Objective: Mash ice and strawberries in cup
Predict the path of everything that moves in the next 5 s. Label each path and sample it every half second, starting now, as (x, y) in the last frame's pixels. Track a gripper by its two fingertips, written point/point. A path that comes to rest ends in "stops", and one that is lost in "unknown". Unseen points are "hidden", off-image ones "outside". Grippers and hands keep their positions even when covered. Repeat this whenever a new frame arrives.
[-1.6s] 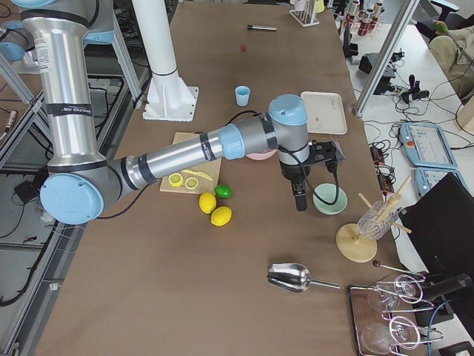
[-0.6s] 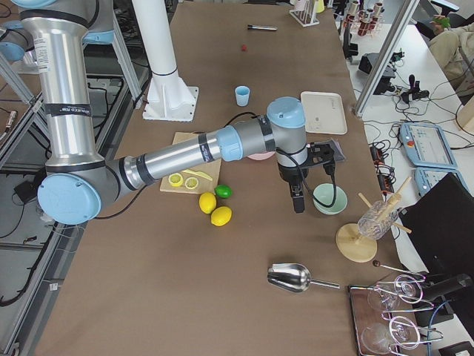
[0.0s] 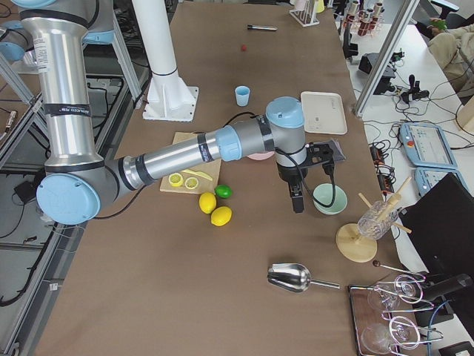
robot's left gripper: outside/(297, 2) outside/(297, 2) outside/(297, 2) outside/(298, 2) outside/(299, 2) outside/(299, 4) (302, 0)/(301, 8) stops
robot's right gripper: (295, 188)/(299, 211) (296, 185)/(300, 208) (296, 184)/(300, 208) (295, 173)/(300, 195) (294, 139)/(300, 159) (289, 116)/(292, 134) (278, 119)/(279, 135) (266, 124)/(267, 139) (258, 128)/(261, 142) (257, 134)/(260, 146) (256, 134)/(259, 146)

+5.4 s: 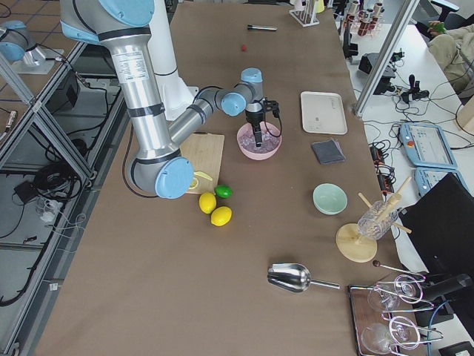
clear ice cube: (257, 144) (257, 144) (257, 144) (260, 141) (264, 137) (269, 122) (274, 105) (276, 89) (263, 82) (254, 83) (247, 84)
robot's right gripper: (255, 134)/(258, 146) (254, 137)/(257, 149) (255, 143)/(256, 146) (258, 141)/(259, 145) (263, 135)/(264, 139) (266, 121)/(267, 125) (270, 106)/(271, 110) (273, 88)/(275, 92) (259, 81)/(261, 84) (246, 79)/(248, 83) (244, 84)/(246, 87)

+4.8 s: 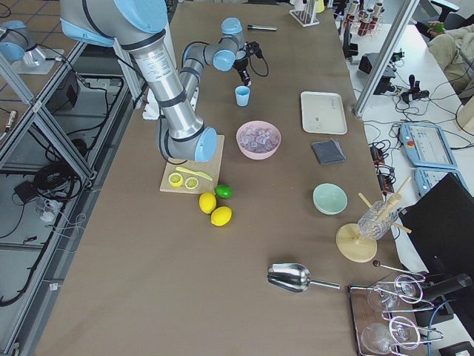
robot's right gripper: (244, 81)/(246, 85) (244, 86)/(246, 90) (241, 85)/(243, 88) (242, 86)/(244, 89) (241, 85)/(244, 90) (241, 75)/(248, 87) (258, 82)/(265, 95) (274, 90)/(280, 104) (273, 112)/(278, 126) (263, 127)/(267, 139) (256, 132)/(260, 144)

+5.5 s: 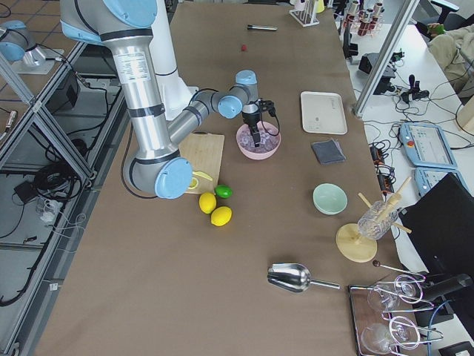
clear ice cube: (256, 146) (256, 146) (256, 146) (257, 142) (259, 136) (263, 119) (263, 105) (257, 96) (252, 88) (247, 85) (246, 85)
robot's right gripper: (252, 135)/(257, 146) (252, 138)/(257, 148) (254, 141)/(257, 149) (256, 142)/(258, 146) (260, 135)/(261, 138) (264, 121)/(265, 124) (268, 100)/(269, 103) (262, 87)/(263, 90) (254, 82)/(256, 85) (250, 84)/(251, 86) (247, 83)/(249, 86)

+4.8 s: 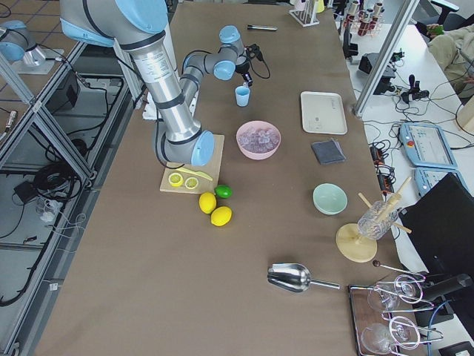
robot's right gripper: (248, 83)/(250, 86) (246, 82)/(248, 85) (247, 84)/(249, 87) (246, 84)/(248, 87) (243, 79)/(249, 88) (250, 74)/(258, 86) (262, 79)/(269, 93) (270, 92)/(276, 107) (274, 112)/(276, 127) (273, 123)/(273, 137) (269, 128)/(269, 140)

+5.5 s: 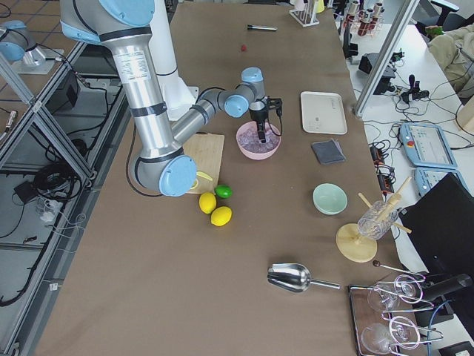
clear ice cube: (264, 142) (264, 142) (264, 142) (264, 142) (264, 142) (266, 139) (270, 129) (273, 111) (267, 101) (260, 91) (256, 85)
robot's right gripper: (264, 132)/(264, 142) (263, 134)/(263, 144) (265, 135)/(265, 144) (265, 136)/(265, 145) (264, 139)/(264, 145) (266, 139)/(266, 142) (269, 127)/(269, 131) (276, 104)/(276, 108) (269, 90)/(270, 95) (258, 88)/(259, 92) (250, 82)/(251, 86)

